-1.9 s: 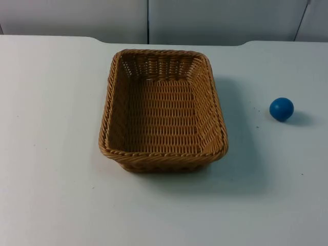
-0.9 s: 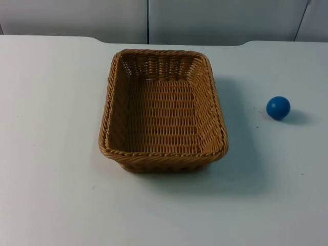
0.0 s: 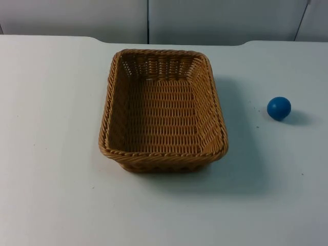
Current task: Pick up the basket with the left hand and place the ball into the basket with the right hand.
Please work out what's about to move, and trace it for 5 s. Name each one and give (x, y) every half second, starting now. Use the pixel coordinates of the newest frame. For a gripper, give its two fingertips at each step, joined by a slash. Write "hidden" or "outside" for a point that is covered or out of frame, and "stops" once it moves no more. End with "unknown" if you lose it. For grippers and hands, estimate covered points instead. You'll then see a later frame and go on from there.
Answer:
brown wicker basket: (163, 111) (163, 111) (163, 111) (163, 111) (163, 111) (164, 110) (169, 108) (168, 100) (168, 79) (167, 58) (165, 45)
robot's left gripper: outside outside (80, 78)/(124, 70) (103, 103)/(146, 104) (90, 108)/(134, 110) (102, 117)/(144, 120) (122, 113)/(129, 113) (126, 91)/(133, 91) (131, 57)/(138, 55) (133, 52)/(139, 49) (108, 44)/(115, 41)

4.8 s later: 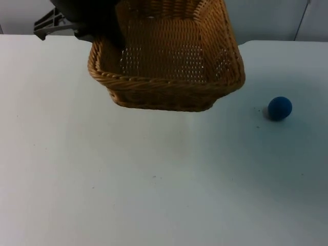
brown wicker basket: (166, 46) (163, 44) (160, 42) (157, 41) (156, 40) (156, 40) (156, 43) stops
robot's left gripper: (117, 47)/(124, 44) (109, 42)/(115, 40) (109, 42)/(115, 40) (110, 42)/(116, 40) (109, 41)/(115, 39) (109, 42)/(115, 40) stops
robot's right gripper: outside outside outside outside outside outside (279, 74)/(323, 77) (263, 93)/(304, 94) (259, 105)/(299, 105) (267, 105)/(307, 105) (262, 111)/(302, 112)

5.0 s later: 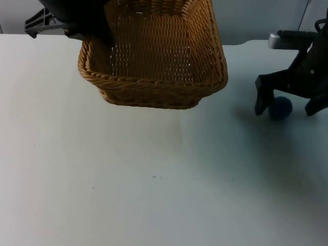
blue ball: (280, 108) (282, 109) (284, 110) (276, 34) hidden hidden (176, 1) (166, 29) (172, 47) (186, 71) (188, 80)
robot's right gripper: (262, 111)/(302, 112) (268, 114)/(291, 115) (270, 114)/(289, 115) (260, 41)/(280, 41) outside outside (156, 2)/(174, 1) (149, 31)/(167, 28) (150, 32)/(174, 27) (133, 34)/(170, 29) (135, 26)/(173, 21)

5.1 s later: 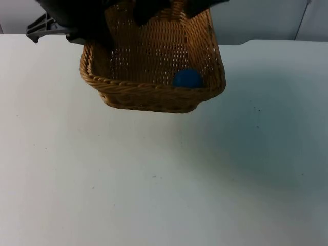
brown wicker basket: (153, 47) (153, 47) (152, 48) (152, 48) (152, 50) (156, 63) (160, 77) (163, 90) (162, 93) (160, 97) (159, 99)
blue ball: (188, 81) (187, 84) (187, 85) (187, 85) (186, 87) (188, 100) (191, 113) (193, 126) (191, 128) (190, 129) (188, 131)
robot's left gripper: (108, 47)/(114, 44) (108, 47)/(114, 45) (108, 48)/(114, 45) (108, 48)/(114, 46) (108, 49)/(113, 47) (108, 52)/(114, 50) (118, 85)/(123, 83) (125, 91)/(130, 89) (126, 100)/(131, 98) (126, 101)/(131, 99) (109, 110)/(129, 103)
robot's right gripper: (145, 11)/(184, 8) outside outside outside outside stops

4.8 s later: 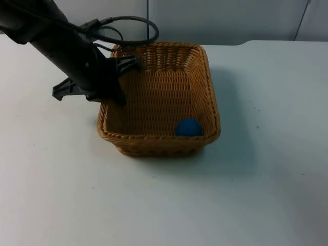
robot's left gripper: (118, 106)/(123, 104) (99, 115)/(138, 103) (58, 61)/(106, 58) outside outside stops

